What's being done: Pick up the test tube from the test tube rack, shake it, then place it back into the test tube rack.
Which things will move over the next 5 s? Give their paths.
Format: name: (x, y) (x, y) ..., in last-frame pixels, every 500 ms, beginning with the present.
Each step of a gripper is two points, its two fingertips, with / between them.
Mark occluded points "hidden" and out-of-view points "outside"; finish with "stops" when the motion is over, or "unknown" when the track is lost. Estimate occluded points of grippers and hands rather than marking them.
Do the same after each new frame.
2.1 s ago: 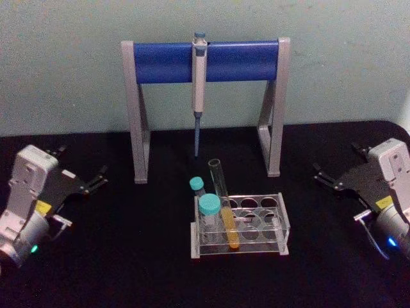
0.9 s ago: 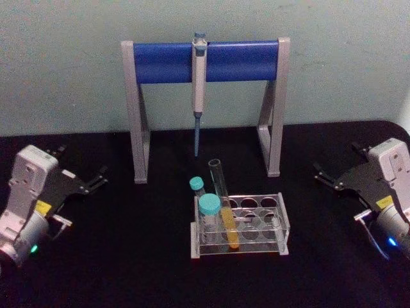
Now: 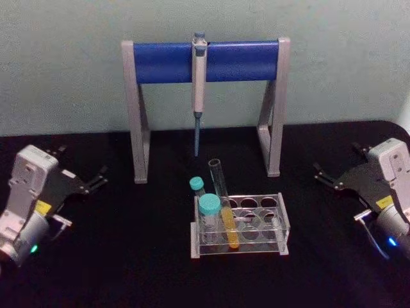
robot's right gripper: (318, 164)/(355, 144) (318, 164)/(355, 144) (309, 166)/(345, 145) (274, 171)/(307, 146) (235, 184)/(262, 155) (216, 200)/(239, 169) (208, 197)/(230, 167) (205, 192)/(227, 162) (201, 192)/(223, 162) (202, 196)/(223, 165) (201, 197)/(222, 167)

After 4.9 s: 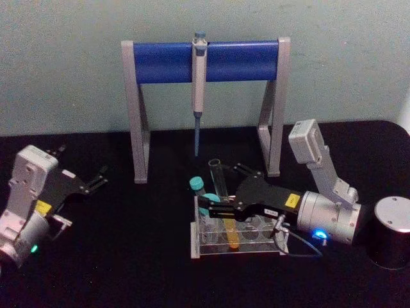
glass test tube with orange liquid: (224, 205) (224, 204) (224, 204) (224, 204) (224, 204) (227, 200) (234, 193) (235, 180) (241, 153) (246, 135) (243, 137)
robot's right gripper: (201, 197)/(222, 167) (201, 197)/(222, 167) (204, 190)/(218, 171) (210, 185)/(215, 177) (210, 185)/(215, 177) (214, 179)/(219, 172) (224, 174)/(230, 167) (226, 160)/(232, 153) (235, 127)/(242, 121) (239, 112)/(246, 107) (237, 116)/(244, 110)

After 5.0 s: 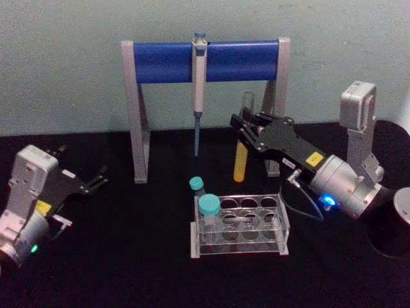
glass test tube with orange liquid: (243, 137) (256, 140) (266, 154) (246, 148) (249, 142) (265, 152) (254, 167) (236, 149) (249, 139) (265, 139) (258, 166)
robot's right gripper: (237, 116)/(244, 110) (255, 115)/(263, 110) (254, 140)/(261, 133) (233, 129)/(240, 122) (243, 120)/(250, 114) (263, 130)/(270, 125) (242, 151)/(248, 144) (229, 126)/(236, 120) (242, 117)/(250, 111) (259, 117)/(266, 112) (248, 143)/(255, 136)

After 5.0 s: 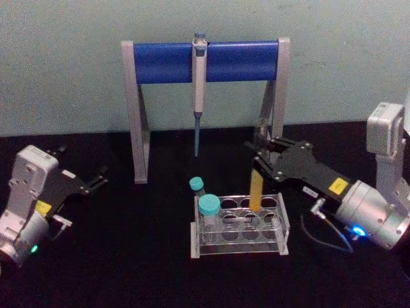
glass test tube with orange liquid: (258, 166) (243, 143) (250, 131) (253, 131) (252, 136) (244, 158) (237, 173) (234, 180) (233, 187) (233, 196) (232, 200)
robot's right gripper: (248, 143)/(255, 136) (231, 119)/(238, 113) (245, 109)/(252, 103) (247, 108)/(254, 103) (246, 114)/(253, 108) (236, 137)/(242, 130) (228, 153)/(234, 145) (226, 159)/(231, 151) (224, 168)/(230, 160) (224, 174)/(230, 168) (223, 181)/(229, 174)

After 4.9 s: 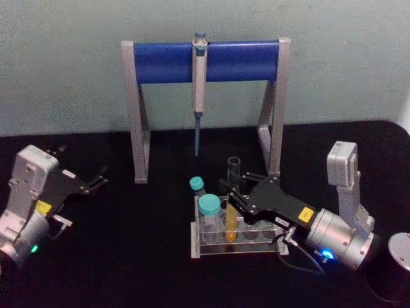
robot's right gripper: (223, 180)/(229, 173) (222, 183)/(228, 176) (223, 182)/(229, 176) (221, 183)/(230, 174) (215, 190)/(235, 168) (213, 193)/(237, 166) (242, 142)/(274, 114) (307, 135)/(350, 121) (299, 178)/(338, 168) (293, 193)/(330, 186) (292, 195)/(329, 187)

